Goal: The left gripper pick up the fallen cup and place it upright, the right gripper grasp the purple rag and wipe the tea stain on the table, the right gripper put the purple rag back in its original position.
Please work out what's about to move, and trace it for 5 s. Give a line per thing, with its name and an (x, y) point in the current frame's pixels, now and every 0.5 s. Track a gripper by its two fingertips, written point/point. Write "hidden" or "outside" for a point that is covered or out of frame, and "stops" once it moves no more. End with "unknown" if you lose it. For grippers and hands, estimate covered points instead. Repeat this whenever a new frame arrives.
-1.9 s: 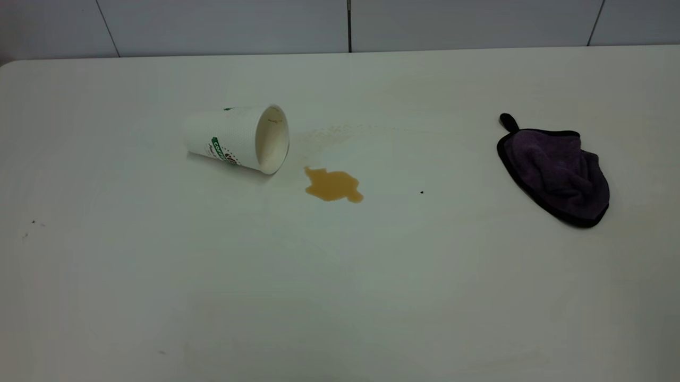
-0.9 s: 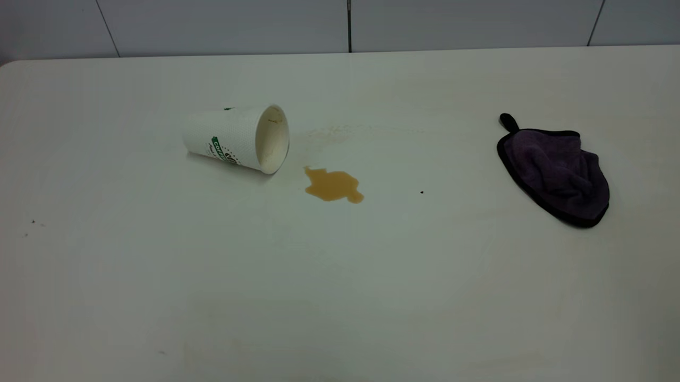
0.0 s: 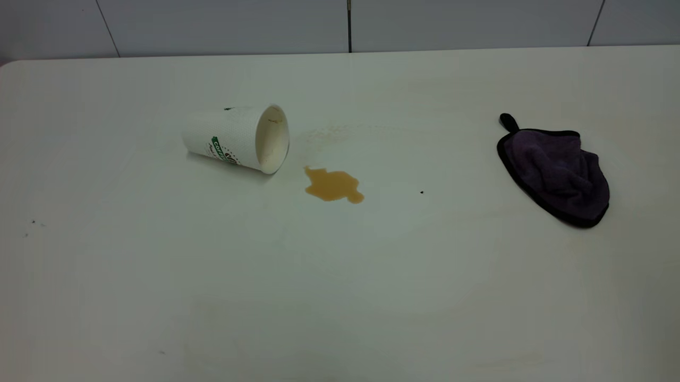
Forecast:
white paper cup: (238, 139) (238, 139) (238, 139) (238, 139) (238, 139) (238, 139) (221, 126) (232, 115) (245, 104) (253, 110) (253, 114)
robot's left gripper: outside outside outside (178, 29)/(232, 70) (254, 67)/(291, 106) (232, 95)/(266, 130) (216, 99)/(219, 103) (224, 22)/(224, 22) (227, 68)/(227, 68) (231, 95)/(237, 96) (212, 58)/(253, 65)

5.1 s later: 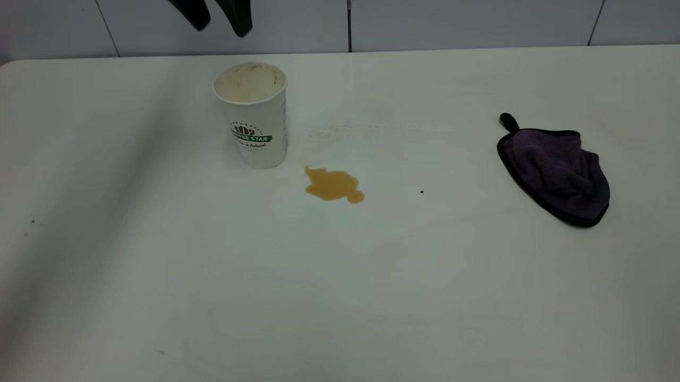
robot's left gripper: (203, 24)/(246, 31) outside outside outside stops

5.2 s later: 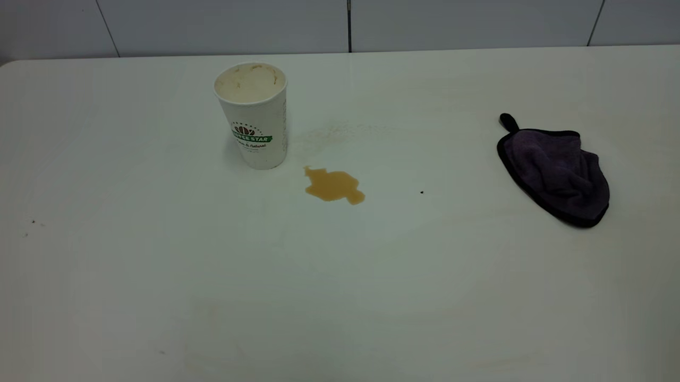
purple rag with black trim: (555, 174) (555, 174) (555, 174) (555, 174) (555, 174) (555, 174) (543, 172) (449, 174) (370, 180) (336, 195) (319, 197)
robot's right gripper: outside outside outside (617, 67)/(677, 63) (557, 124)/(609, 120) (531, 153)/(577, 150) (533, 158)/(540, 158) (411, 182)/(418, 181) (356, 138)/(362, 138) (316, 156)/(323, 157) (305, 185)/(312, 185)

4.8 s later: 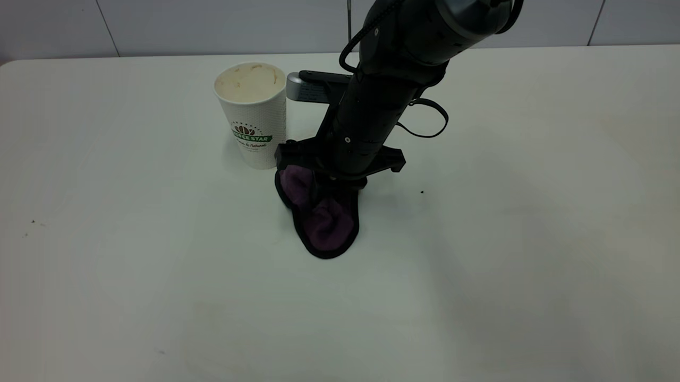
white paper cup: (253, 114) (250, 109) (250, 109) (248, 109) (243, 106) (235, 101) stops
purple rag with black trim: (320, 203) (319, 184) (390, 153) (330, 181) (303, 185) (295, 175) (339, 145) (455, 137) (529, 146) (555, 152) (555, 152)
robot's right gripper: (303, 184)/(310, 185) (308, 173)/(316, 173) (382, 146)/(390, 146) (311, 175)/(320, 175) (280, 186)/(289, 185) (279, 163)/(289, 163) (335, 132)/(344, 131) (452, 118)/(462, 119) (544, 131)/(559, 133) (599, 7)/(654, 6) outside

